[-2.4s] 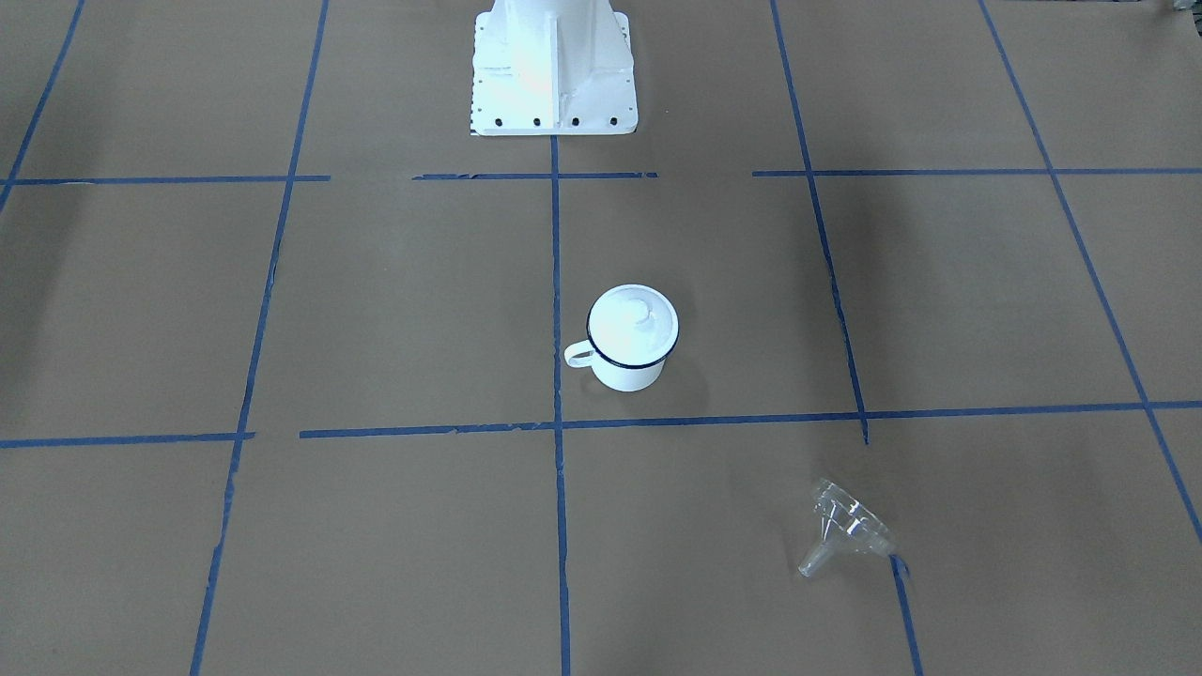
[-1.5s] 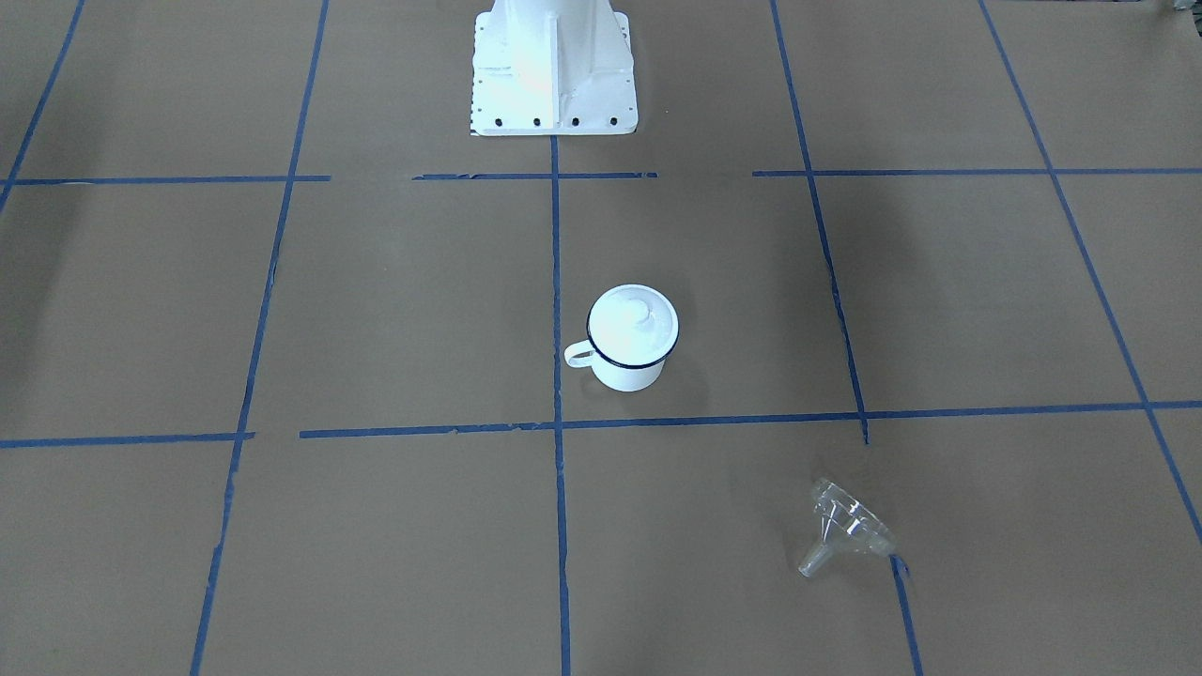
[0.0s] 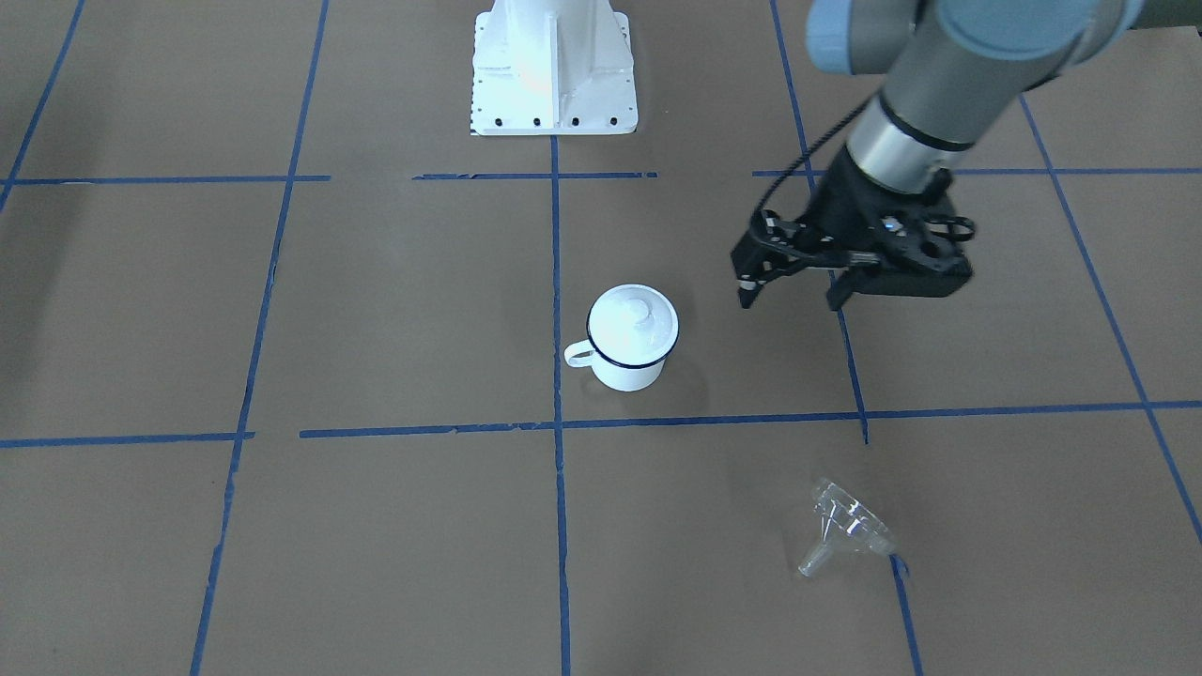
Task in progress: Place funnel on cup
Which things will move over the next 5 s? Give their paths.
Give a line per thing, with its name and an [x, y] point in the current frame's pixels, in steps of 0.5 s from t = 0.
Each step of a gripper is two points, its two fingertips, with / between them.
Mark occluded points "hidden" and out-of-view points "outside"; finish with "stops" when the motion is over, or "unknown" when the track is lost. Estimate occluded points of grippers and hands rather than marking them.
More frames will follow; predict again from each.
white round lid: [633, 319] [633, 319] [633, 319] [633, 319] [633, 319] [633, 319] [633, 319] [634, 319] [634, 319] [638, 307] [648, 269]
robot's left gripper: [828, 309]/[747, 306] [690, 297]/[612, 308] [668, 306]/[596, 321] [666, 314]/[598, 325] [672, 320]/[609, 330] [666, 313]/[606, 321] [665, 313]/[607, 321] [665, 314]/[609, 322] [652, 320]/[624, 324] [657, 300]/[629, 303] [682, 238]/[654, 240]

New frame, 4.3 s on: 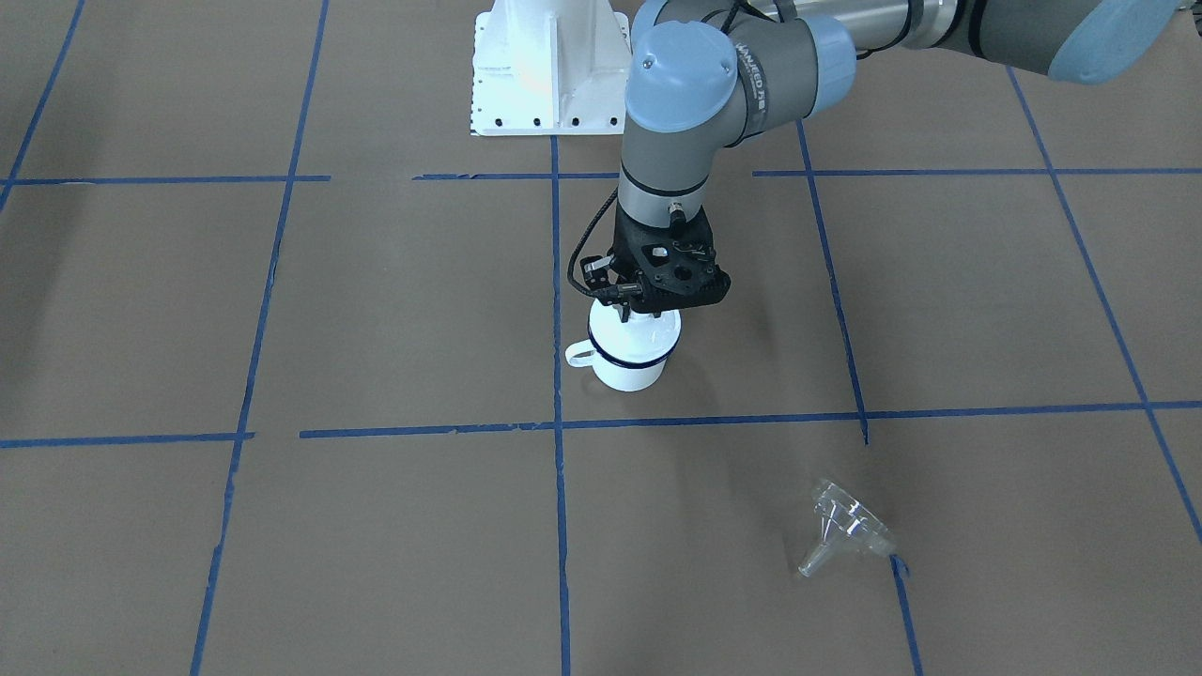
white round lid: [635, 319] [644, 282] [654, 245] [662, 229] [669, 237] stops
robot's left gripper: [653, 315]/[625, 319] [677, 254]/[649, 257] [677, 218]/[651, 220] [678, 222]/[654, 224] [684, 230]/[661, 232] [685, 234]/[662, 236] [690, 232]/[656, 235] [731, 234]/[665, 238] [831, 300]/[767, 310] [891, 422]/[856, 442] [910, 486]/[886, 515]

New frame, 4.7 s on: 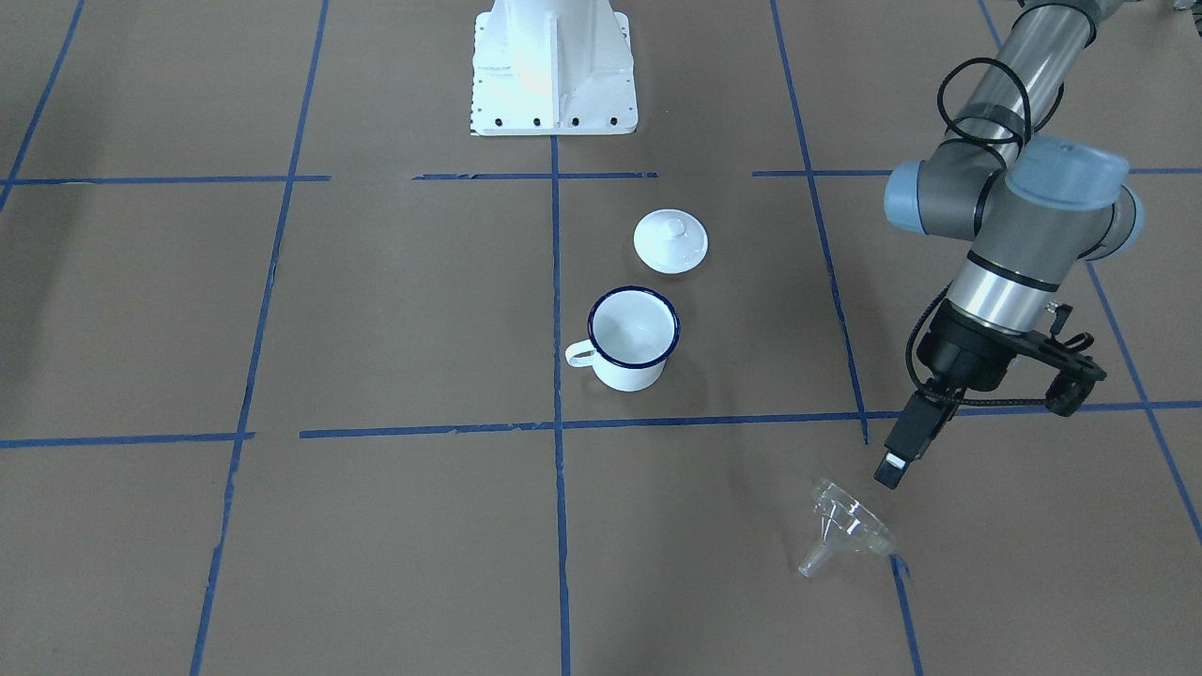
clear funnel: [847, 526] [847, 526] [847, 526] [848, 530] [847, 532] [810, 472] [773, 412] [674, 332] [659, 314] [644, 297] [640, 305]
robot's left gripper: [909, 458]/[883, 484] [898, 509]/[875, 540] [880, 539]/[865, 562] [877, 542]/[864, 562] [863, 544]/[857, 553] [851, 543]/[849, 545] [790, 465]/[788, 467] [639, 362]/[636, 365] [609, 340]/[607, 343] stops

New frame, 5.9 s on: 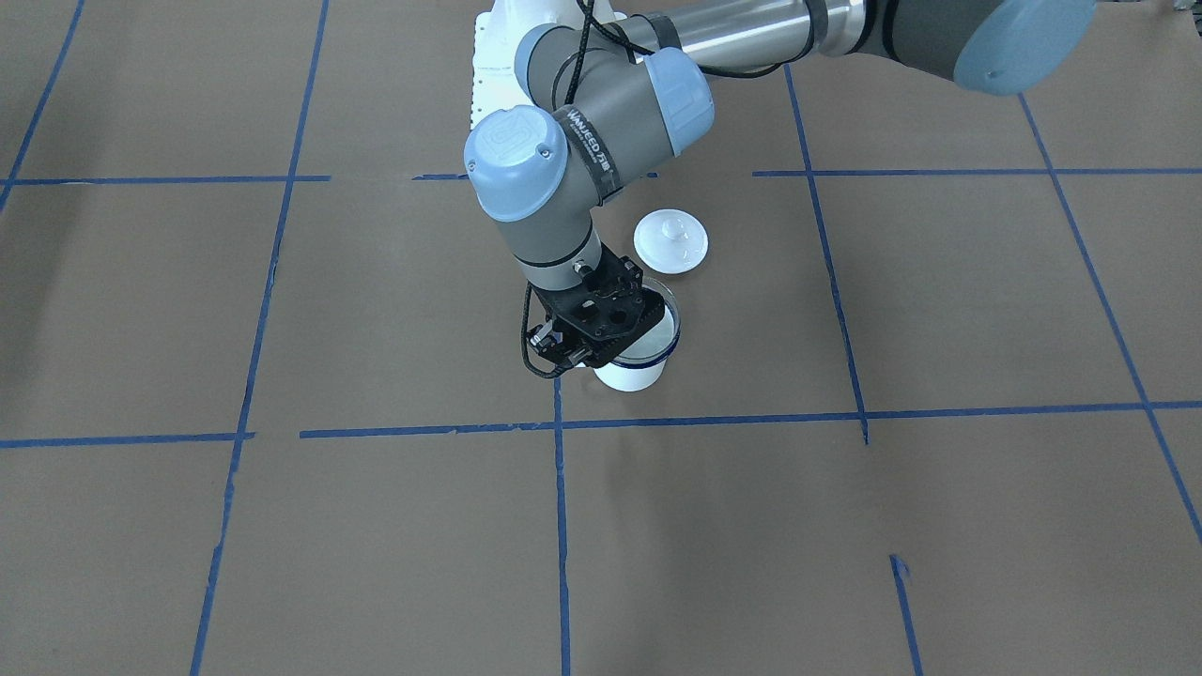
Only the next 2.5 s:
robot's left gripper: [616, 341]/[592, 359] [715, 306]/[643, 338] [1053, 345]/[955, 346] outside outside outside

